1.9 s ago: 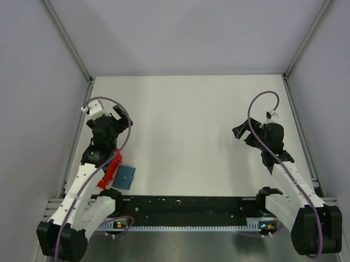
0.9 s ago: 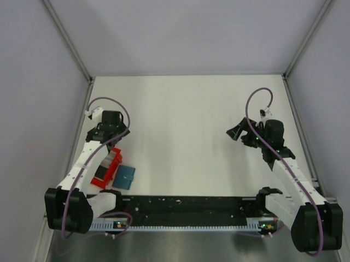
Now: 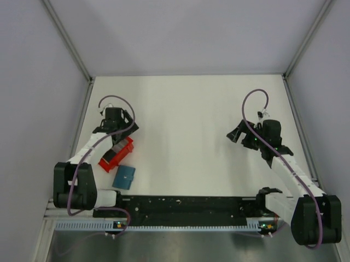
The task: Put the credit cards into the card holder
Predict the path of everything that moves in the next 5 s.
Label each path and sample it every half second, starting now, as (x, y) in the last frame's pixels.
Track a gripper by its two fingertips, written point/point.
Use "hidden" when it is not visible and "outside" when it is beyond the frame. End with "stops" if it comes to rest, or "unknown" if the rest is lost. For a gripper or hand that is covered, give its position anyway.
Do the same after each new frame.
red plastic bin with cards: (114, 152) (140, 140) (164, 135) (174, 135) (174, 135) (176, 136) (185, 140) (199, 142) (202, 142) (202, 142) (203, 134)
robot's left gripper: (123, 137)/(136, 128) (153, 132)/(167, 124) (183, 133)/(198, 127) (170, 124)/(188, 119) (137, 141)/(154, 136) (154, 142)/(169, 137) (168, 149)/(182, 143) (182, 151)/(196, 144) (178, 149)/(194, 143) (180, 144)/(195, 140) (187, 145)/(201, 140)
robot's right gripper: (228, 135)/(242, 140) (229, 136)/(244, 142) (231, 138)/(247, 144) (228, 136)/(242, 143) (215, 136)/(227, 143) (203, 136)/(215, 142) (212, 135)/(225, 142) (219, 140)/(233, 148) (212, 154)/(224, 163) (205, 145)/(217, 155) (208, 131)/(220, 141)

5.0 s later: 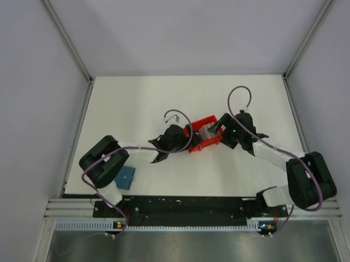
blue card holder: (124, 178) (124, 178) (124, 178) (125, 177) (139, 174) (173, 167) (174, 165) (170, 165) (167, 164) stops
robot's left gripper: (187, 145)/(201, 140) (183, 148)/(198, 142) (132, 155)/(149, 145) (118, 180)/(133, 168) (134, 175)/(151, 166) (172, 166)/(188, 156) (149, 164)/(168, 158) (142, 171)/(160, 165) (131, 168)/(148, 159) (135, 166)/(152, 157) (142, 165)/(159, 159)
robot's right gripper: (209, 129)/(220, 140) (212, 126)/(226, 133) (209, 136)/(224, 140) (204, 154)/(218, 156) (206, 160)/(221, 162) (209, 166)/(223, 170) (201, 165)/(210, 167) (187, 168)/(195, 168) (160, 174)/(168, 174) (169, 148)/(177, 147) (177, 150)/(185, 148)

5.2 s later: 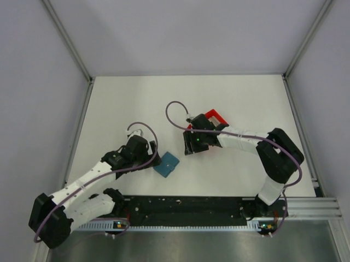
robot's left gripper: (143, 165)/(160, 161) (144, 167)/(160, 164) (147, 171)/(162, 169) (154, 169)/(163, 168) (160, 167)/(163, 167) (162, 167)/(163, 167) (162, 168)/(163, 168) (162, 168)/(162, 168) (161, 169)/(162, 168) (161, 169)/(161, 169) (154, 170)/(158, 169)
robot's right gripper: (186, 153)/(194, 151) (177, 154)/(182, 152) (168, 165)/(173, 163) (169, 170)/(173, 169) (170, 169)/(174, 169) (171, 164)/(175, 164) (168, 167)/(172, 167) (166, 170)/(166, 170) (171, 180)/(171, 180) (177, 189)/(179, 186) (184, 184)/(187, 182)

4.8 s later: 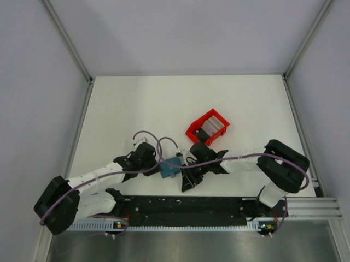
red plastic bin with cards: (208, 128) (208, 128) (208, 128) (208, 128) (208, 128) (208, 128) (208, 128) (208, 128) (208, 128) (210, 131) (213, 134)
blue card holder: (171, 168) (169, 168) (170, 169) (171, 170) (173, 169) (177, 169) (182, 169) stops
robot's left gripper: (160, 169)/(161, 169) (143, 168)/(154, 164) (136, 169)/(149, 164) (143, 163)/(156, 160) (157, 166)/(169, 164) (165, 170)/(175, 169) (161, 169)/(172, 167) (153, 165)/(165, 163) (150, 164)/(163, 162) (153, 153)/(167, 151) (153, 155)/(167, 153)
robot's right gripper: (182, 191)/(184, 188) (171, 162)/(174, 161) (166, 173)/(168, 172) (174, 181)/(175, 181) (181, 177)/(182, 177) (189, 169)/(191, 169) (191, 166)/(194, 166) (186, 164)/(191, 164) (185, 161)/(193, 162) (193, 126)/(204, 126) (202, 134)/(213, 133)

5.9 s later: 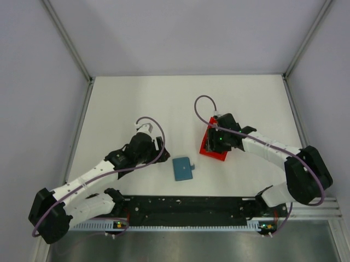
red plastic bin with cards: (218, 139) (214, 142) stops
robot's right gripper: (207, 150)/(216, 150) (196, 151)/(204, 152) (192, 146)/(203, 146) (205, 138)/(218, 133) (209, 141)/(220, 135) (217, 135)/(218, 134) (214, 136)/(214, 136) (210, 140)/(210, 139) (205, 143)/(209, 140) (203, 145)/(210, 142) (202, 145)/(209, 143)

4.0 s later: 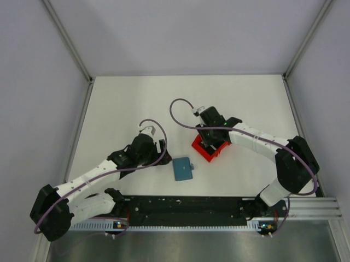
red plastic bin with cards: (213, 141) (213, 141) (213, 141) (212, 141) (211, 142) (209, 143) (207, 144) (207, 144) (207, 145) (206, 145) (204, 146)
robot's right gripper: (204, 142)/(209, 140) (203, 146)/(210, 142) (203, 145)/(209, 142) (202, 146)/(214, 141) (202, 145)/(209, 142) (203, 146)/(208, 145) (202, 146)/(205, 145) (204, 142)/(204, 142) (199, 147)/(206, 145) (201, 147)/(204, 146) (200, 146)/(202, 145)

